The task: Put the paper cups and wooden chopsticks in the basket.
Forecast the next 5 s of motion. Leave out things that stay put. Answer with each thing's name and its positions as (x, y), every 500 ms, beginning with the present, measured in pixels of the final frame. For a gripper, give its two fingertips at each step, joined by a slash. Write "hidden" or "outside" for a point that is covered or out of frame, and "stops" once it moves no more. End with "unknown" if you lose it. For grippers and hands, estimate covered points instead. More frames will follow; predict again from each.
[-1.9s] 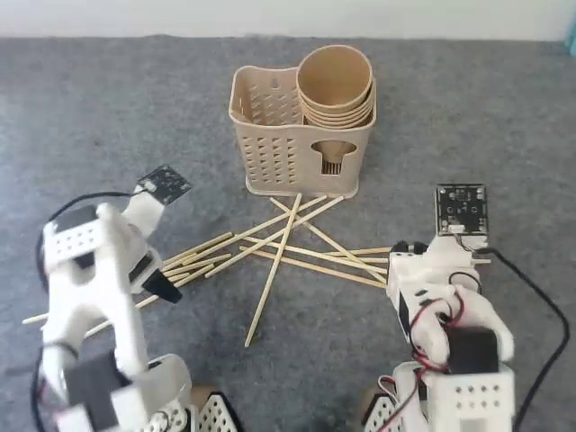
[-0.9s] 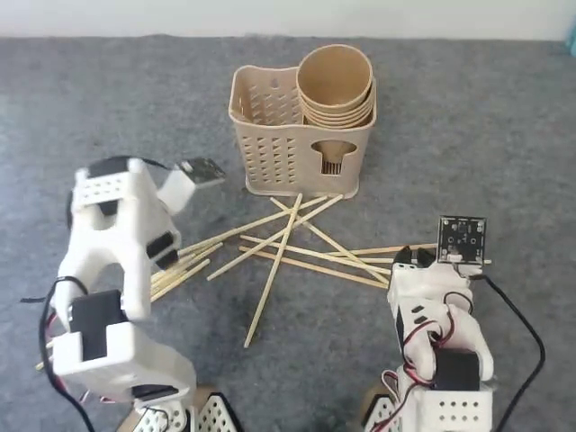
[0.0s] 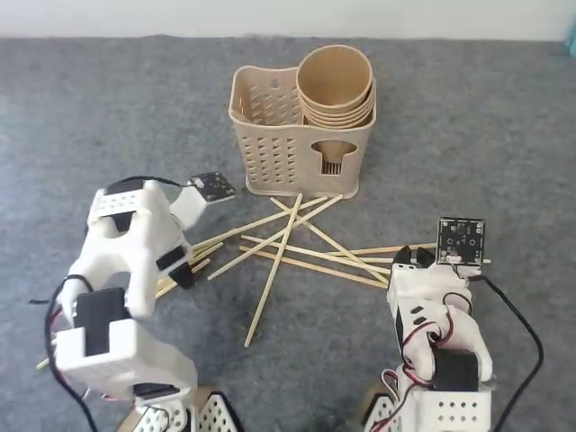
wooden chopstick: (151, 282) (140, 269) (137, 237) (135, 212) hidden (201, 82) (234, 68) (232, 69) (193, 102) (205, 82) hidden
wooden chopstick: (124, 295) (113, 290) hidden hidden (154, 228) stops
wooden chopstick: (135, 292) (161, 270) stops
wooden chopstick: (140, 309) (114, 323) stops
wooden chopstick: (112, 319) (124, 299) stops
left gripper: (157, 265)/(190, 287) (160, 257)/(168, 265) (154, 222)/(162, 229) (152, 181)/(159, 187) (163, 115)/(171, 118) (199, 45)/(208, 46) (223, 13)/(234, 13) (215, 11)/(231, 10) (174, 60)/(192, 56) (177, 42)/(195, 36) (210, 20)/(238, 18)

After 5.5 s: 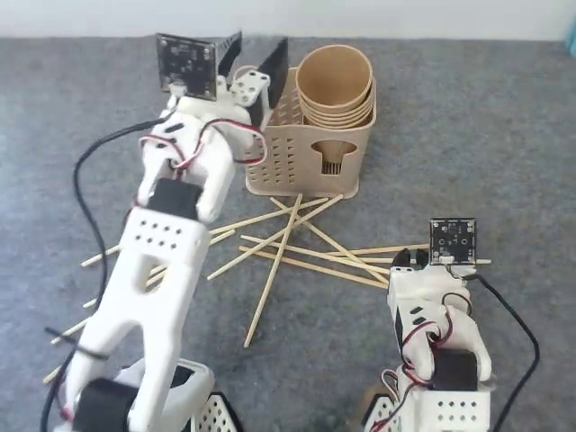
wooden chopstick: (328, 239) (328, 239) (328, 239) (328, 239) (327, 240) (335, 246) (378, 252) (434, 267) (430, 272) (427, 276) (427, 276)
wooden chopstick: (320, 256) (320, 256) (320, 256) (320, 256) (320, 254) (328, 247) (375, 252) (433, 272) (423, 275) (412, 279) (412, 279)
left gripper: (240, 32)/(286, 38) (115, 104)/(173, 94) (124, 209)/(169, 199) (115, 218)/(156, 204) stops
right gripper: (404, 248)/(419, 250) (412, 248)/(427, 250) (412, 252)/(429, 251) (367, 269)/(394, 254) (343, 270)/(362, 253) (354, 265)/(363, 260) (395, 272)/(403, 267) (427, 266)/(436, 261) (420, 270)/(436, 263) (414, 273)/(436, 266) (413, 266)/(438, 260)

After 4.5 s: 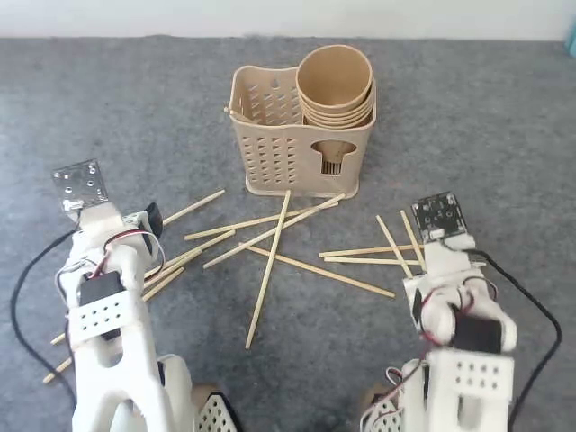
wooden chopstick: (427, 276) (427, 276) (426, 277) (426, 273) (437, 249) (405, 160) (334, 61) (289, 18) (275, 108) stops
left gripper: (115, 217)/(154, 203) (115, 217)/(154, 203) (115, 217)/(154, 203) (115, 217)/(154, 202) (114, 215)/(153, 199) (114, 215)/(153, 199) (116, 217)/(155, 201) (116, 217)/(155, 201) (121, 214)/(161, 200) (144, 229)/(185, 226) (144, 215)/(181, 228)
right gripper: (414, 273)/(436, 266) (413, 266)/(438, 260) (410, 254)/(431, 249) (415, 245)/(424, 243) (430, 225)/(439, 223) (409, 121)/(423, 122) (337, 23)/(355, 23) (287, 0)/(301, 0) (286, 0)/(308, 0) (392, 117)/(405, 121) (444, 201)/(453, 201)

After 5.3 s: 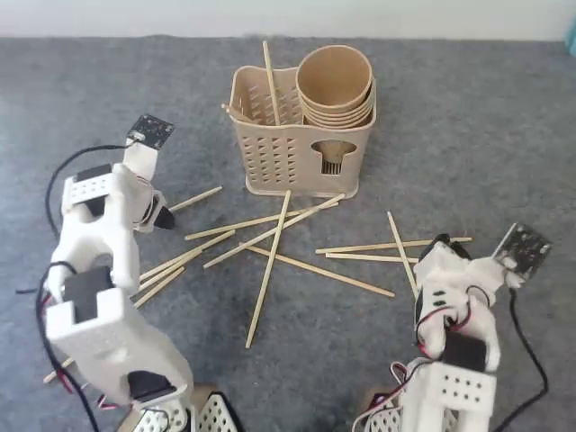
wooden chopstick: (149, 220) (155, 226) (158, 231) (150, 219) (133, 172) (143, 124) (185, 80) (233, 72) (259, 88) (267, 127) (268, 135)
left gripper: (140, 209)/(173, 227) (152, 218)/(172, 231) (160, 225)/(170, 234) (148, 214)/(155, 221) (127, 166)/(136, 170) (133, 101)/(143, 100) (163, 36)/(176, 33) (218, 33)/(231, 33) (219, 59)/(247, 61) (144, 107)/(208, 106) (134, 209)/(188, 202)
right gripper: (439, 236)/(447, 235) (440, 231)/(450, 233) (441, 227)/(453, 232) (441, 227)/(453, 232) (441, 227)/(453, 232) (441, 227)/(453, 232) (441, 227)/(453, 232) (441, 227)/(453, 232) (440, 229)/(452, 234) (436, 235)/(452, 239) (426, 245)/(444, 248)

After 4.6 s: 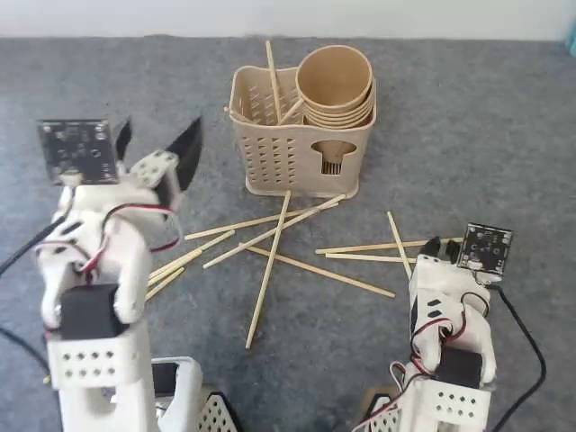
wooden chopstick: (413, 284) (413, 284) (413, 284) hidden hidden (417, 284) (414, 274) (421, 223) (393, 153) (326, 78) (275, 35)
left gripper: (130, 117)/(201, 115) (135, 232)/(185, 224) (148, 252)/(195, 248) (150, 251)/(195, 247) (150, 251)/(195, 246) (150, 250)/(195, 244) stops
right gripper: (436, 237)/(452, 240) (424, 247)/(442, 249) (407, 248)/(430, 247) (383, 254)/(410, 250) (381, 253)/(406, 248) (400, 244)/(418, 240) (402, 233)/(411, 231) (416, 183)/(428, 183) (393, 120)/(409, 120) (325, 55)/(342, 55) (272, 16)/(287, 16)

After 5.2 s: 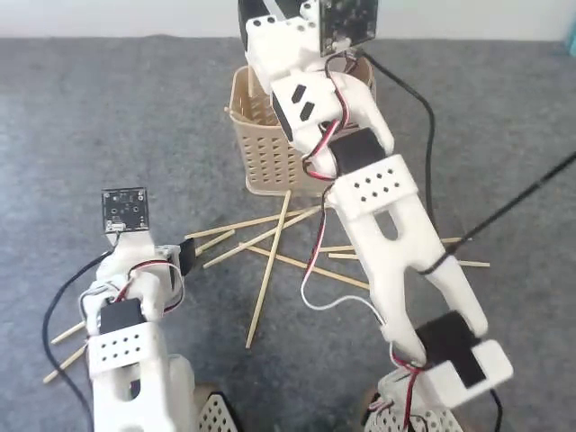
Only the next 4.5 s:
wooden chopstick: (255, 18) (275, 108) stops
wooden chopstick: (275, 230) (275, 230) (275, 230) (275, 230) (275, 230) (275, 230) (275, 230) (275, 231) (276, 232) (284, 239)
wooden chopstick: (268, 268) (268, 268) (268, 268) (268, 268) (268, 268) (268, 268) (268, 268) (269, 269) (276, 274) (320, 311)
left gripper: (148, 247)/(193, 239) (148, 247)/(193, 239) (153, 258)/(201, 263) (154, 265)/(202, 274) (162, 272)/(209, 286) (184, 258)/(227, 281) (211, 242)/(247, 267) (229, 243)/(252, 261) (234, 251)/(241, 260) (220, 261)/(227, 270)
right gripper: (250, 0)/(265, 0) (267, 0)/(293, 0) (371, 101)/(392, 108) (400, 179)/(415, 182) (423, 246)/(431, 245) (424, 251)/(433, 249) (427, 247)/(436, 244) stops

